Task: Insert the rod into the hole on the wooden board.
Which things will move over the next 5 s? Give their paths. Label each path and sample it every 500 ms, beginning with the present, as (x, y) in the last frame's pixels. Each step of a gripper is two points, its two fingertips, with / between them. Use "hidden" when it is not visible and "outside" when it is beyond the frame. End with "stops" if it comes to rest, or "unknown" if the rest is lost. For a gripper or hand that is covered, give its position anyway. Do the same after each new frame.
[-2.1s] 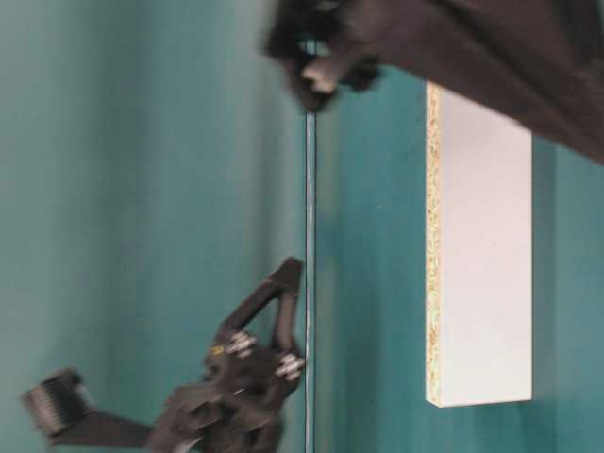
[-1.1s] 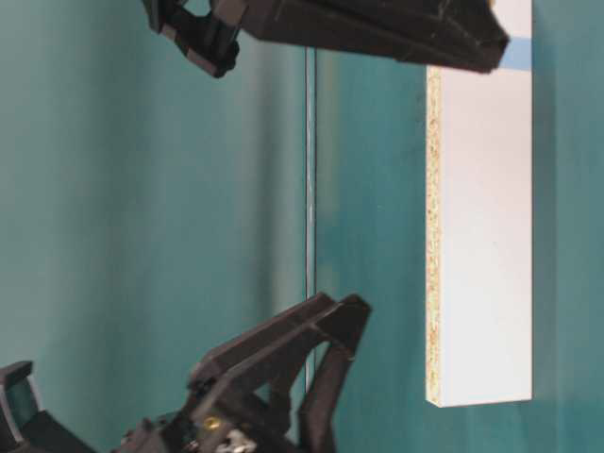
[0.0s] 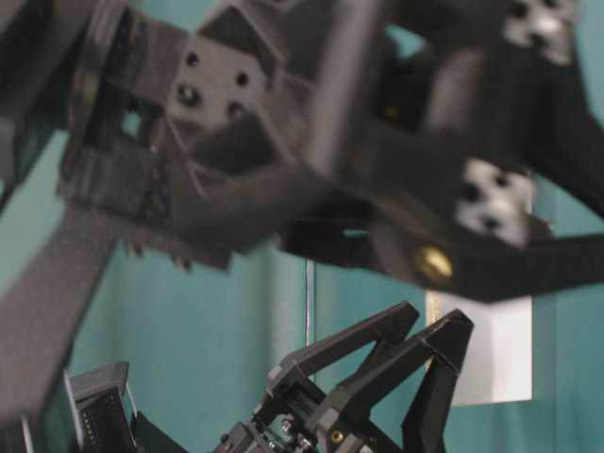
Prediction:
wooden dowel rod: hidden hidden hidden hidden hidden hidden hidden hidden hidden (585, 304) (492, 290)
robot's right gripper: outside/(516, 271) outside outside outside outside outside outside outside outside outside (431, 416)/(418, 408)

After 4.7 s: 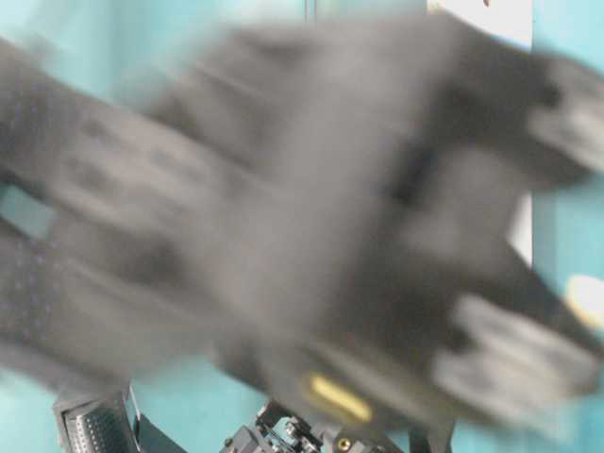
wooden dowel rod: (585, 304) (437, 282) (271, 134) (276, 92) (278, 90) (279, 88) (297, 84) (317, 64) (335, 51) (357, 59) (383, 64)
robot's left gripper: (410, 308)/(480, 322) (410, 309)/(480, 322) (440, 308)/(517, 320) (450, 260)/(530, 260) (451, 257)/(526, 256) (461, 257)/(512, 256) (462, 256)/(513, 256) (465, 253)/(507, 252) (473, 256)/(512, 256) (481, 257)/(506, 258) (483, 259)/(508, 260)
robot's right gripper: (571, 436)/(548, 424) (371, 324)/(362, 321) (212, 165)/(213, 168) (222, 116)/(223, 119) (233, 104)/(235, 108) (212, 101)/(214, 106) (238, 106)/(238, 112) (266, 57)/(266, 63) (273, 54)/(273, 61) (300, 64)/(299, 70) (330, 71)/(328, 77)

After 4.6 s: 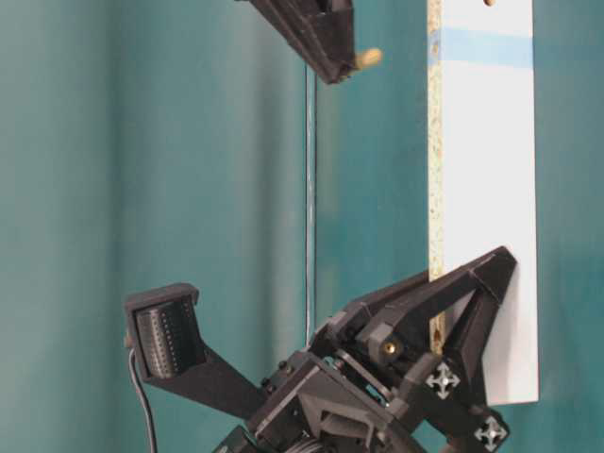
wooden dowel rod: (362, 61) (388, 65) (405, 64) (410, 64) (414, 63) (413, 63) (413, 60) (423, 55) stops
robot's right gripper: (307, 66)/(306, 72) (333, 73)/(331, 78) (350, 73)/(348, 79) (360, 74)/(358, 79) (366, 71)/(363, 76) (366, 70)/(363, 76) (360, 68)/(357, 74) (371, 65)/(368, 70) (382, 66)/(378, 72) (395, 62)/(392, 68) (406, 47)/(403, 53)

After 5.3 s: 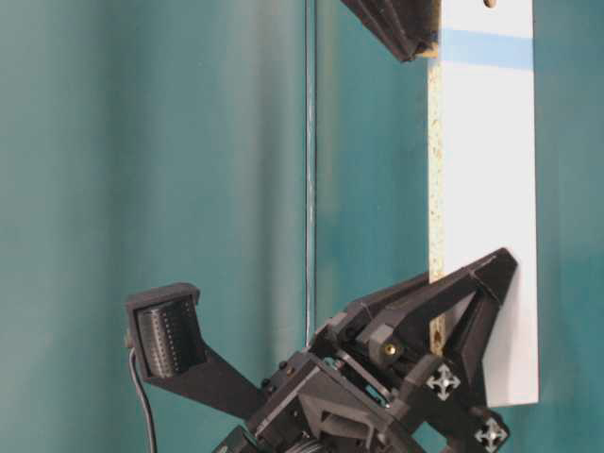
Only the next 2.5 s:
robot's right gripper: (424, 39)/(419, 44) (439, 42)/(434, 47) (458, 41)/(453, 46) (454, 41)/(448, 46) (464, 34)/(421, 68) (368, 21)/(340, 59)

